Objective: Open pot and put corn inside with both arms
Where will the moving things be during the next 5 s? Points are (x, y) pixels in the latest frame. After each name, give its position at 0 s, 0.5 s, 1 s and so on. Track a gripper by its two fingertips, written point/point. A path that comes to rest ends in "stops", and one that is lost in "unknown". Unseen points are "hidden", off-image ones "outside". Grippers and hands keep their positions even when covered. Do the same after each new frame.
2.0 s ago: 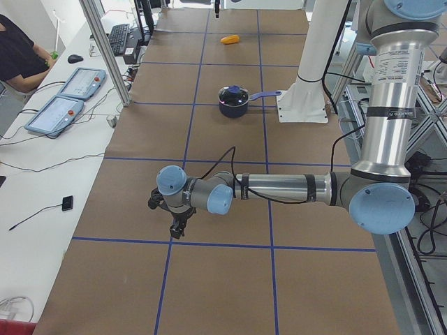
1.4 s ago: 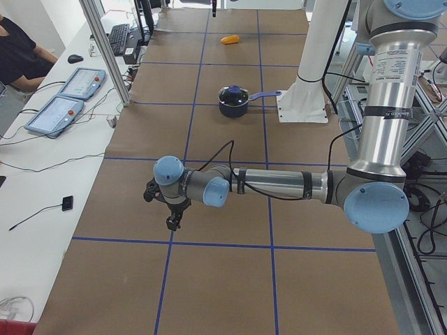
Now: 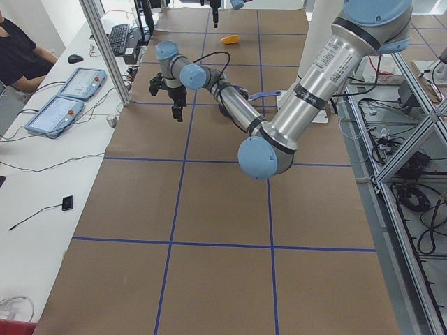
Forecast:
yellow corn cob: (230, 40) (230, 40) (230, 40) (230, 40) (230, 40) (227, 40) (220, 41) (213, 42) stops
robot's left gripper: (189, 107)/(192, 94) (204, 93)/(206, 80) (208, 90)/(210, 77) (210, 91)/(213, 78) (211, 91)/(214, 78) (215, 92)/(218, 80) (225, 93)/(229, 81) (233, 95)/(237, 84) (234, 96)/(238, 86) stops
robot's right gripper: (221, 32)/(220, 27) (230, 38)/(228, 32) (235, 39)/(231, 32) (235, 41)/(231, 35) (236, 44)/(233, 38) (235, 44)/(233, 42) (227, 44)/(225, 41) (219, 47)/(217, 44) stops

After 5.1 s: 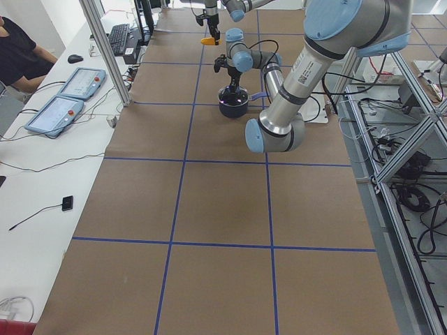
glass pot lid with blue knob: (233, 95) (227, 93) (217, 96) (198, 114) (189, 132) (187, 149) (195, 164) (203, 177) (205, 179) stops
yellow corn cob: (210, 41) (209, 49) (208, 54) hidden hidden (236, 100) stops
robot's left gripper: (234, 96)/(237, 89) (228, 91)/(230, 83) (215, 99)/(218, 90) (197, 113)/(202, 105) (185, 128)/(192, 120) (186, 153)/(193, 144) (197, 172)/(203, 161) (201, 179)/(207, 169) (203, 180)/(209, 169) (203, 181)/(209, 169) (191, 180)/(200, 164)
robot's right gripper: (217, 46)/(215, 44) (216, 53)/(214, 51) (221, 70)/(220, 68) (234, 82)/(232, 80) (241, 87)/(239, 85) (243, 86)/(238, 82) (232, 78)/(228, 74) (227, 74)/(223, 71) (226, 74)/(223, 71) (226, 74)/(222, 71) (217, 68)/(215, 64)

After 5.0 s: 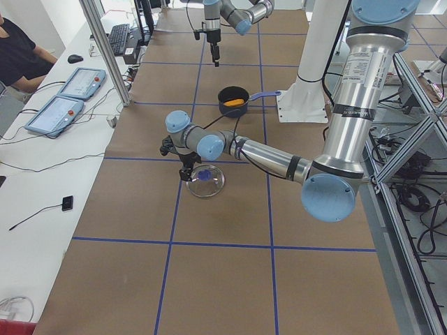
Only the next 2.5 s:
robot's left gripper: (191, 180)/(200, 164) (172, 197)/(184, 180) (171, 215)/(184, 196) (172, 219)/(185, 199) (176, 225)/(189, 205) (179, 231)/(191, 210)
robot's right gripper: (217, 68)/(215, 64) (200, 50)/(199, 44) (195, 29)/(194, 22) (191, 15)/(192, 8) (203, 10)/(204, 4) (208, 10)/(209, 4)

